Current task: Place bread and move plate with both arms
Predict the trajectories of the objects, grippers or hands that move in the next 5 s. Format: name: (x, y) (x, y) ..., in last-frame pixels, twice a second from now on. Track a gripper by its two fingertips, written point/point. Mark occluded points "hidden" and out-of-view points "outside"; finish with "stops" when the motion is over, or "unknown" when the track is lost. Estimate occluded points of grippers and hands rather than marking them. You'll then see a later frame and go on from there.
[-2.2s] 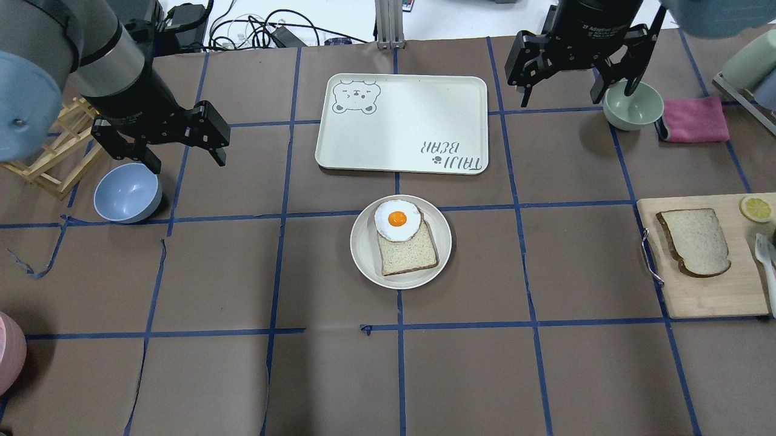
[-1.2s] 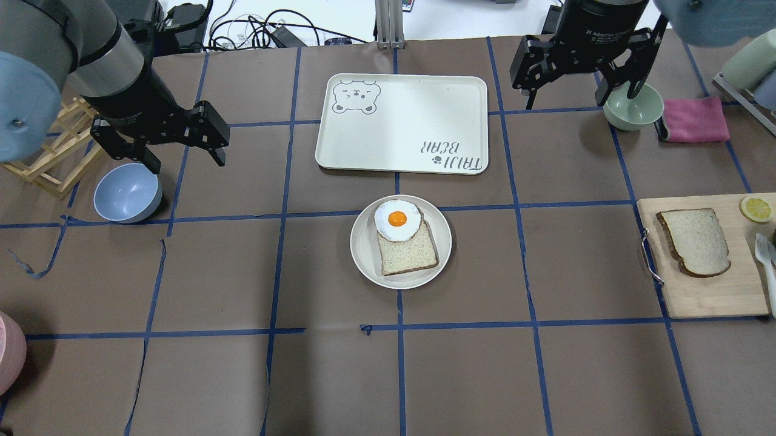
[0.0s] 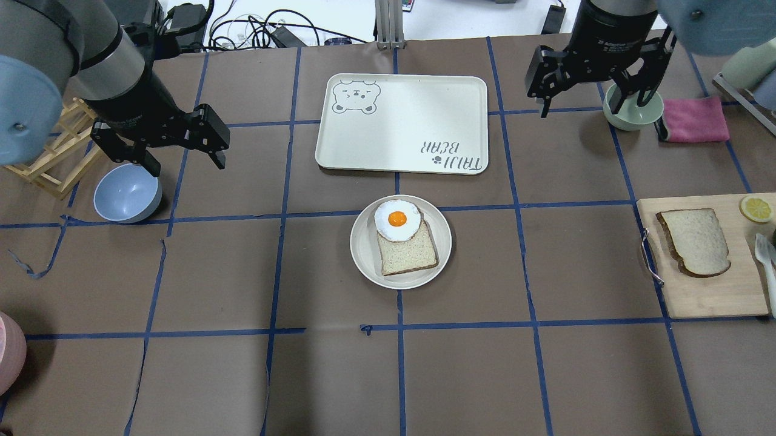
robot's right gripper: (548, 113)/(613, 111) (613, 147)/(671, 141) (634, 199)/(686, 190) (637, 225)/(684, 216) (641, 227)/(684, 219) (640, 228)/(683, 220) (649, 230)/(689, 222) (663, 235)/(692, 229) (669, 241)/(682, 238) (674, 241)/(680, 240) (683, 238)/(684, 238)

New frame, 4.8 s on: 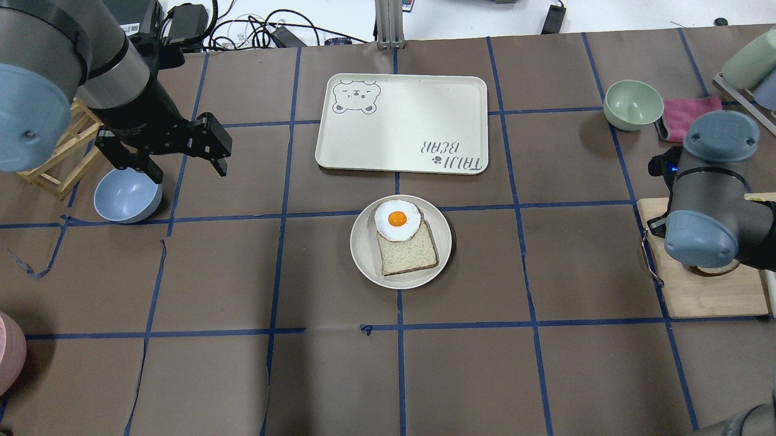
bread slice with dark crust: (701, 240) (703, 239) hidden hidden (675, 210) (606, 205) hidden hidden hidden (401, 220) (401, 220)
robot's right gripper: (679, 240)/(683, 239) (683, 238)/(684, 238) (694, 226)/(695, 226) (691, 216)/(691, 216) (685, 194)/(685, 194) (587, 184)/(588, 184) (457, 209)/(457, 209) (414, 200)/(415, 200) (405, 203)/(406, 203) (393, 205)/(414, 203) (427, 160)/(480, 153)

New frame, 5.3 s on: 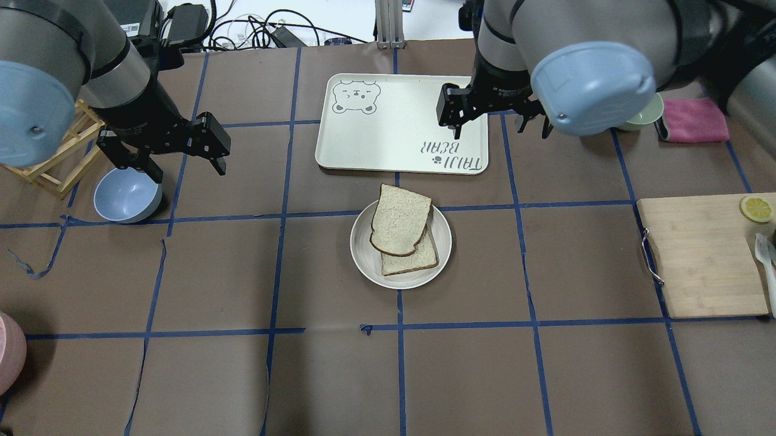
bread slice with dark crust: (401, 220) (401, 220) (401, 220) (401, 220) (401, 220) (401, 220) (403, 218) (398, 201) (386, 157) (385, 108) (392, 95)
round white plate: (400, 241) (400, 241) (400, 241) (400, 241) (400, 241) (400, 241) (402, 238) (397, 221) (385, 176) (384, 126) (391, 109)
square bread slice: (406, 246) (406, 246) (406, 246) (406, 246) (406, 246) (406, 246) (408, 243) (403, 226) (392, 181) (390, 130) (395, 114)
robot's left gripper: (163, 178)/(221, 171) (178, 178)/(232, 169) (246, 188)/(292, 182) (303, 207)/(331, 207) (330, 229)/(354, 227) (334, 242)/(356, 240) (353, 241)/(355, 241) (349, 226)/(350, 226) (334, 180)/(336, 179) (336, 124)/(337, 124) (345, 109)/(346, 109)
robot's right gripper: (458, 132)/(516, 127) (487, 100)/(549, 101) (506, 98)/(570, 95) (525, 93)/(590, 86) (529, 90)/(594, 83) (529, 83)/(594, 75) stops

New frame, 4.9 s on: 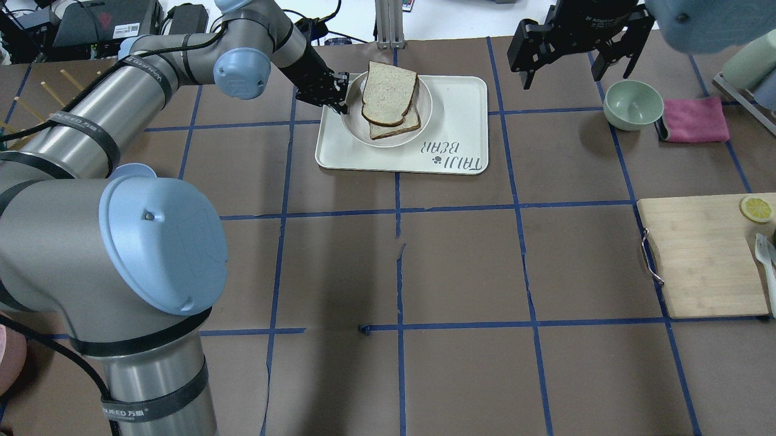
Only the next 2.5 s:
bread slice with dark crust: (389, 93) (402, 100) (405, 103) stops
round white plate: (388, 108) (401, 113) stops
square bread slice: (393, 113) (404, 118) stops
robot's left gripper: (342, 110)/(343, 110) (356, 113)/(357, 112) (339, 111)/(361, 106) (282, 92)/(322, 83) (208, 80)/(257, 71) (181, 114)/(236, 104)

